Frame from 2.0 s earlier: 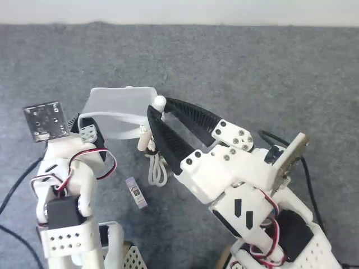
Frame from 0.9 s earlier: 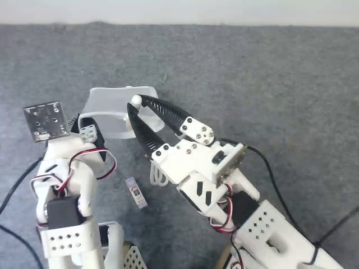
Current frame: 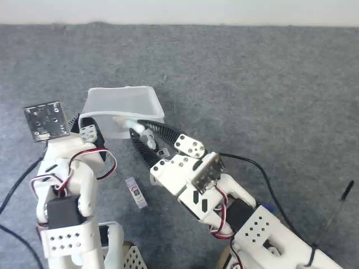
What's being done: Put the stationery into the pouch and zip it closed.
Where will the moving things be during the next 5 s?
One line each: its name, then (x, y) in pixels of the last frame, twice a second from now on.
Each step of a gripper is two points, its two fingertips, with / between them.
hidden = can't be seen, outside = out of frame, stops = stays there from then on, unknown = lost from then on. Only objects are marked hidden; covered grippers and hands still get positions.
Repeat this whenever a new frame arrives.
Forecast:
white mesh zipper pouch: (121, 112) (121, 112) (121, 112) (119, 112) (104, 112) (89, 114) (80, 115) (72, 115) (71, 116) stops
white and pink pen: (128, 124) (126, 126) (121, 120) hidden hidden hidden hidden hidden hidden hidden hidden
green and white glue stick: (128, 104) (128, 104) (128, 104) (128, 104) (124, 105) (117, 106) stops
left gripper: (79, 114)/(86, 115) (79, 114)/(86, 115) (79, 114)/(86, 115) (76, 115)/(83, 116) (59, 120)/(66, 119) (43, 121)/(50, 120) (33, 124)/(40, 122) (26, 127)/(33, 124) (24, 127)/(32, 124) stops
right gripper: (131, 129)/(138, 121) (129, 133)/(137, 125) (135, 136)/(148, 121) (141, 140)/(158, 128) (150, 152)/(166, 141) (155, 164)/(170, 149) (151, 170)/(167, 156) (155, 166)/(169, 154) (157, 166)/(168, 155) (159, 165)/(167, 156) (160, 163)/(165, 156)

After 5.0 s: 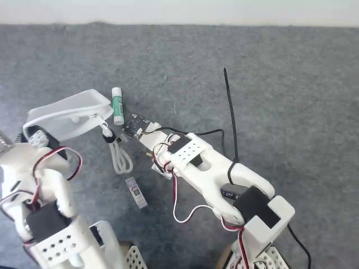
white mesh zipper pouch: (69, 116) (69, 116) (76, 116) (88, 116) (93, 116) (102, 115) (115, 115) (121, 116) stops
tan pen: (173, 164) (181, 160) (185, 153) (186, 145) (188, 137) (190, 130) (192, 124) (191, 122) (189, 126) (189, 132) (177, 131)
green and white glue stick: (117, 106) (117, 106) (117, 106) (117, 106) (119, 106) (124, 105) (130, 105) (133, 104) stops
left gripper: (23, 128)/(30, 125) (23, 128)/(30, 125) (30, 126)/(37, 124) (42, 123)/(49, 121) (47, 122)/(54, 120) (56, 120)/(64, 119) (70, 117)/(77, 117) (77, 115)/(84, 117) stops
right gripper: (160, 163)/(165, 156) (168, 157)/(173, 151) (174, 148)/(180, 142) (177, 140)/(184, 135) (180, 134)/(187, 128) (182, 127)/(190, 122) (185, 122)/(193, 117) (184, 121)/(193, 117) (184, 126)/(194, 121) (184, 132)/(197, 125) (171, 128)/(187, 120)

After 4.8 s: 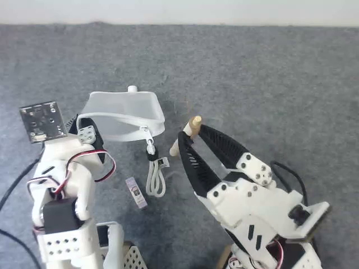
white mesh zipper pouch: (122, 116) (122, 116) (122, 116) (122, 116) (122, 116) (121, 115) (120, 115) (119, 114) (120, 113) (117, 113) (104, 115)
tan pen: (186, 136) (163, 122) (154, 114) (144, 106) (135, 103) (131, 118) (127, 131) (123, 135) hidden hidden hidden
green and white glue stick: (133, 104) (133, 104) (133, 104) (133, 104) (133, 104) (131, 104) (130, 104) (129, 104) (127, 104) (126, 104) (120, 105)
left gripper: (77, 115)/(85, 117) (77, 115)/(85, 117) (77, 115)/(85, 117) (77, 115)/(85, 117) (77, 115)/(85, 117) (77, 115)/(85, 117) (77, 115)/(85, 117) (78, 115)/(85, 117) (79, 115)/(86, 117) (75, 116)/(82, 117) (60, 121)/(67, 121)
right gripper: (181, 132)/(198, 125) (155, 122)/(171, 113) (145, 113)/(161, 105) (135, 105)/(150, 98) (127, 101)/(141, 95) (124, 118)/(134, 111) (122, 133)/(128, 125) (120, 139)/(128, 128) (120, 141)/(133, 123) (123, 141)/(136, 124) (128, 146)/(141, 129)

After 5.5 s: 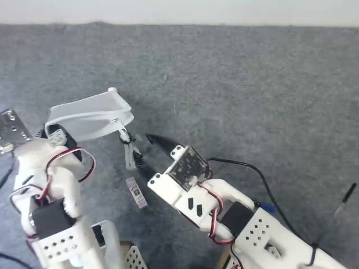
white mesh zipper pouch: (90, 117) (111, 115) (79, 115) (53, 115) (48, 119) (32, 123) (31, 122) (31, 122) (31, 122) (31, 122) (36, 121)
green and white glue stick: (113, 106) (126, 105) (128, 104) (130, 104) (130, 104) (130, 104) (130, 104) hidden hidden (128, 104) (130, 101)
left gripper: (44, 126)/(52, 124) (66, 117)/(73, 117) (30, 124)/(38, 122) (2, 130)/(10, 127) (1, 133)/(8, 130) (0, 140)/(1, 138) (0, 140)/(1, 138) stops
right gripper: (134, 151)/(146, 134) (136, 146)/(151, 134) (134, 140)/(150, 129) (131, 134)/(146, 123) (121, 124)/(139, 114) (119, 107)/(138, 104) (121, 110)/(139, 104) (122, 111)/(137, 105) (123, 111)/(135, 106) (124, 109)/(135, 105) (125, 106)/(136, 102)

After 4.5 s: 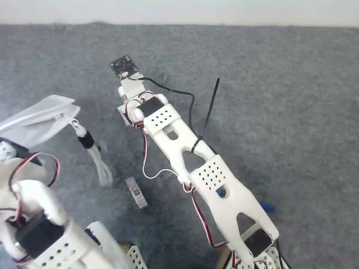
white mesh zipper pouch: (31, 122) (36, 121) (45, 117) (49, 117) (62, 114) (81, 113) (93, 115) (97, 117) stops
green and white glue stick: (128, 104) (130, 101) (134, 97) hidden (156, 80) (162, 77) (170, 75) (185, 93) (199, 123) (199, 144) (199, 149)
left gripper: (0, 140)/(1, 138) (0, 137)/(2, 135) (0, 133)/(6, 130) (1, 132)/(9, 130) (13, 127)/(21, 124) (31, 119)/(39, 118) (45, 115)/(53, 115) (49, 115)/(57, 115) stops
right gripper: (124, 109)/(135, 105) (125, 106)/(136, 102) (130, 102)/(141, 98) (136, 104)/(147, 99) (146, 92)/(158, 87) (156, 83)/(168, 78) (165, 81)/(177, 76) (180, 98)/(193, 93) (193, 127)/(205, 121) (193, 145)/(205, 139) (192, 148)/(203, 143)

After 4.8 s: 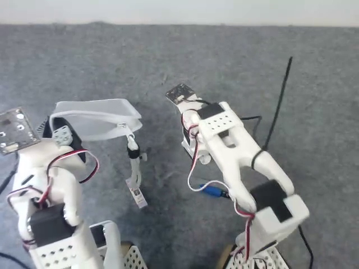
white mesh zipper pouch: (96, 119) (96, 120) (96, 120) (96, 120) (96, 120) (106, 118) (123, 115) (126, 115) (126, 117) (124, 114) (123, 114)
green and white glue stick: (198, 148) (200, 150) (201, 152) (201, 152) (201, 153) (206, 154) (213, 146) (219, 129) (215, 120) (206, 108) (176, 109)
left gripper: (48, 117)/(57, 117) (48, 117)/(57, 117) (48, 117)/(57, 117) (48, 117)/(57, 117) (48, 117)/(57, 117) (59, 113)/(67, 114) (77, 106)/(84, 109) (81, 104)/(89, 106) (85, 104)/(93, 103) stops
right gripper: (192, 149)/(203, 143) (192, 148)/(203, 142) (191, 148)/(203, 141) (190, 149)/(204, 141) (192, 149)/(203, 143) (197, 150)/(208, 144) (204, 142)/(216, 137) (209, 128)/(224, 122) (203, 119)/(221, 111) (195, 107)/(215, 98) (163, 110)/(187, 99)

